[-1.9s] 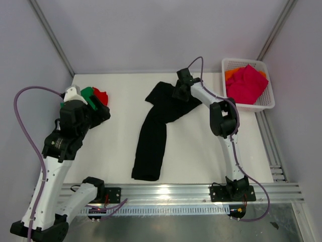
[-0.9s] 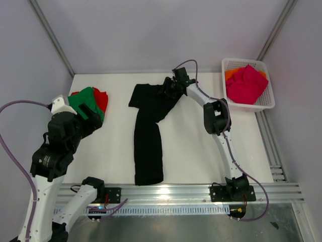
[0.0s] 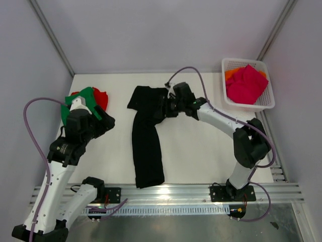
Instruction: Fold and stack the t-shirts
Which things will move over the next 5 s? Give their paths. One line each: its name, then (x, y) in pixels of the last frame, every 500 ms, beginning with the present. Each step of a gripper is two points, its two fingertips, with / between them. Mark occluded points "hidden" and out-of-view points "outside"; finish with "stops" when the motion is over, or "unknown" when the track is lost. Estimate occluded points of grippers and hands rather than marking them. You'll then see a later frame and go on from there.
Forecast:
black t-shirt: (151, 131) (151, 131) (151, 131) (152, 131) (153, 132) (158, 136) (162, 138) stops
robot's left gripper: (100, 127)/(114, 119) (107, 123)/(120, 116) (109, 121)/(122, 114) (108, 121)/(121, 114) (106, 116)/(120, 110) (106, 113)/(120, 107) (106, 113)/(121, 107) (107, 115)/(121, 109) (104, 115)/(118, 109) (103, 115)/(117, 108) (102, 115)/(116, 108)
robot's right gripper: (155, 116)/(161, 116) (162, 148)/(168, 148) (149, 148)/(155, 147) (147, 154)/(153, 154) (151, 158)/(157, 157) (164, 167)/(170, 167) (164, 161)/(171, 160) (157, 133)/(164, 132) (160, 125)/(167, 124) (162, 119)/(169, 117) (162, 120)/(168, 118)

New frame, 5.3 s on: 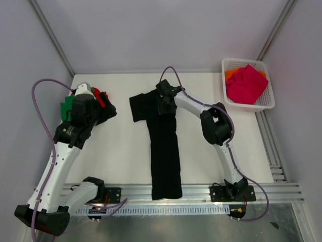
black t-shirt: (161, 137) (161, 136) (161, 136) (161, 136) (161, 136) (161, 134) (161, 130) (162, 125) (163, 120) stops
robot's left gripper: (100, 114)/(114, 107) (96, 115)/(111, 108) (101, 119)/(115, 112) (102, 118)/(116, 111) (101, 118)/(115, 111) (99, 119)/(114, 111) (97, 120)/(112, 112) (97, 121)/(111, 113) (99, 121)/(114, 113) (101, 125)/(115, 117) (103, 125)/(117, 118)
robot's right gripper: (161, 115)/(168, 114) (163, 107)/(170, 106) (169, 103)/(176, 103) (165, 144)/(172, 143) (159, 139)/(166, 139) (159, 139)/(166, 138) (156, 131)/(163, 129) (162, 118)/(169, 118) (165, 124)/(172, 124) (163, 112)/(171, 112) (177, 149)/(185, 149)

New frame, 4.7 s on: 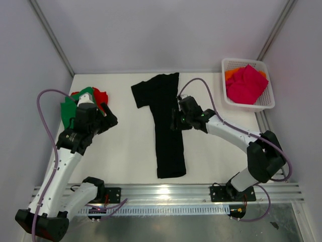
robot's left gripper: (102, 125)/(116, 117) (107, 125)/(121, 118) (109, 122)/(122, 115) (109, 119)/(122, 113) (108, 119)/(122, 112) (108, 119)/(121, 112) (113, 127)/(125, 121) (126, 158)/(135, 149) (139, 164)/(147, 156) (149, 165)/(159, 160) (149, 171)/(159, 166)
robot's right gripper: (171, 127)/(178, 127) (175, 152)/(183, 152) (180, 161)/(187, 162) (183, 169)/(190, 171) (178, 167)/(185, 168) (176, 166)/(182, 167) (181, 168)/(181, 168) (178, 168)/(178, 168) (175, 166)/(175, 166) (175, 165)/(175, 165) (174, 163)/(174, 163)

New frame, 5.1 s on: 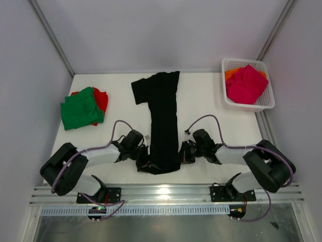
black t-shirt: (161, 118) (161, 118) (161, 112) (161, 106) (160, 98) (160, 97) stops
robot's left gripper: (153, 172)/(161, 168) (156, 173)/(156, 173) (160, 156)/(160, 156) (160, 149)/(160, 149) (152, 124)/(152, 124) (151, 117)/(151, 117) (153, 106)/(153, 106) (150, 107)/(150, 107) (149, 113)/(149, 113) (150, 108)/(150, 108) (147, 103)/(155, 100)
robot's right gripper: (173, 162)/(173, 162) (173, 162)/(173, 162) (171, 159)/(171, 159) (168, 148)/(168, 148) (170, 126)/(170, 126) (169, 121)/(169, 121) (169, 109)/(172, 109) (171, 113)/(175, 114) (176, 120)/(180, 121) (180, 122)/(185, 123) (179, 136)/(184, 137)

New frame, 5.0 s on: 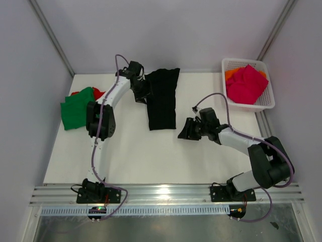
black t-shirt: (159, 95) (159, 95) (159, 95) (159, 95) (159, 95) (160, 102) (161, 109) (162, 116) (163, 119) (163, 123) (163, 123)
robot's left gripper: (147, 103)/(155, 100) (144, 113)/(153, 110) (137, 121)/(147, 117) (133, 116)/(143, 112) (129, 114)/(139, 110) (129, 116)/(138, 112) (130, 117)/(139, 113) (133, 117)/(142, 112) (134, 117)/(143, 112) (135, 121)/(144, 117) (136, 122)/(145, 118)
robot's right gripper: (178, 137)/(183, 137) (170, 143)/(175, 143) (166, 130)/(171, 130) (156, 111)/(161, 111) (157, 112)/(162, 112) (159, 115)/(164, 115) (163, 126)/(168, 126) (162, 141)/(167, 141) (164, 146)/(169, 146) (164, 132)/(174, 131) (181, 155)/(192, 155)

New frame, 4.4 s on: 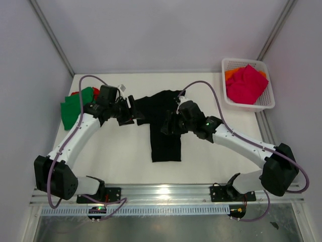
robot's left gripper: (135, 122)/(144, 117) (135, 123)/(145, 118) (137, 116)/(147, 112) (137, 116)/(146, 112) (135, 117)/(145, 113) (133, 128)/(143, 124) (131, 157)/(140, 152) (140, 151)/(147, 144) (148, 150)/(154, 144) (144, 156)/(151, 151) (145, 155)/(146, 155)
robot's right gripper: (162, 130)/(172, 129) (180, 154)/(191, 154) (182, 164)/(192, 165) (173, 160)/(182, 161) (172, 160)/(175, 160) (173, 161)/(173, 161) (170, 157)/(171, 157) stops

